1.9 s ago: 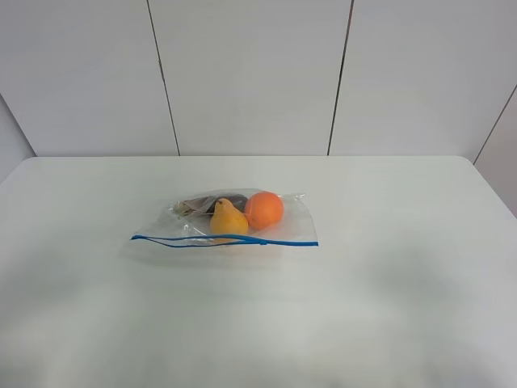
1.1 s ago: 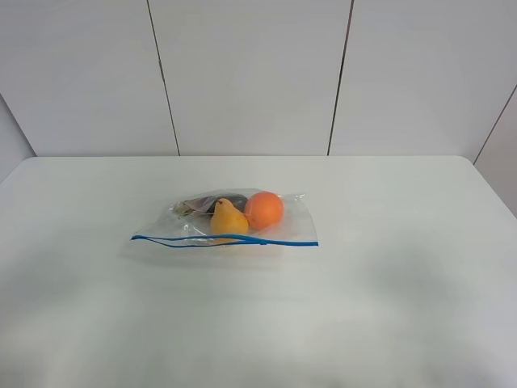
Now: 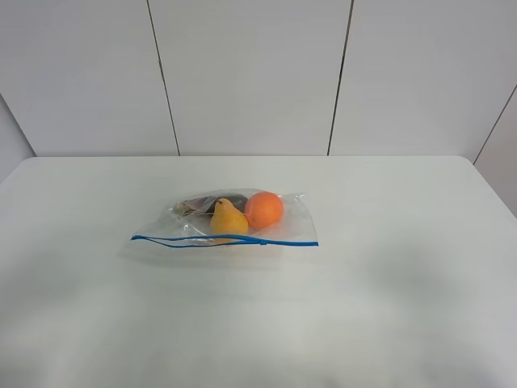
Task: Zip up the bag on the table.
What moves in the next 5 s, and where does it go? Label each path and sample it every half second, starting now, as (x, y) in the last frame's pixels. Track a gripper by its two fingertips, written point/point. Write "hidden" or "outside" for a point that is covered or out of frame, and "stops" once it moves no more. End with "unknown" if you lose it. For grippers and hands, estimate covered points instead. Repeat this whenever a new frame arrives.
left gripper: outside outside outside outside outside outside outside outside outside (46, 222)/(4, 198) (119, 229)/(86, 191)
right gripper: outside (490, 203)/(512, 231) (371, 205)/(399, 232) (339, 220)/(358, 250) (302, 225)/(316, 255) (277, 225)/(288, 245) (282, 235)/(284, 239) stops

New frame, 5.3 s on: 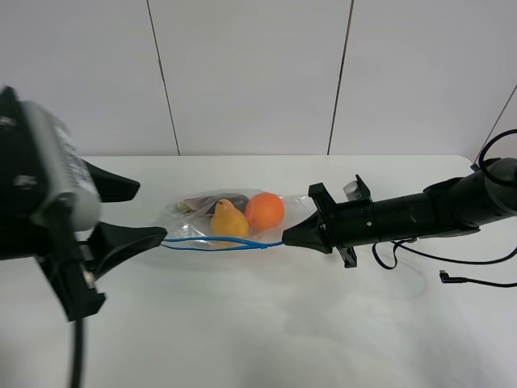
left gripper: (166, 234)/(139, 187) (218, 255)/(204, 215) (255, 264)/(245, 227) (279, 266)/(270, 229) (278, 264)/(271, 235) (272, 252)/(269, 248) (255, 248)/(253, 245) (213, 247)/(212, 243) (172, 242)/(171, 239) (155, 238)/(153, 235) (140, 238)/(141, 232)

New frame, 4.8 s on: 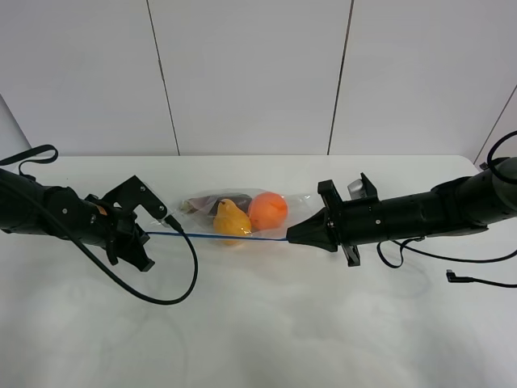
left gripper: (149, 237)/(148, 234) (129, 239)/(133, 231) (108, 241)/(118, 228) (97, 242)/(109, 226) outside outside outside outside outside outside outside
right gripper: (286, 236)/(288, 240) (291, 240)/(293, 244) (295, 244)/(298, 248) (299, 247)/(301, 252) (301, 249)/(303, 254) (301, 250)/(304, 255) stops

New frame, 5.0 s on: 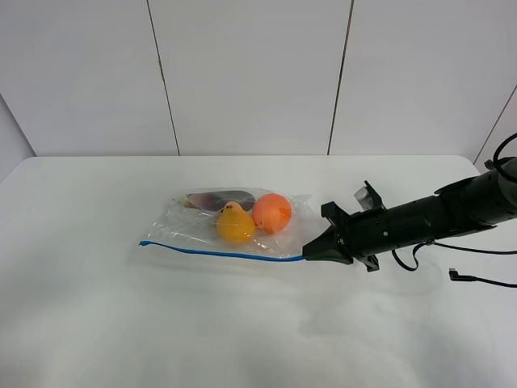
right gripper: (302, 253)/(305, 257) (302, 253)/(306, 259) (297, 248)/(311, 262) (295, 240)/(316, 257) (372, 185)/(374, 207) (411, 186)/(425, 206) (427, 164)/(437, 185) (475, 129)/(475, 151) outside outside outside

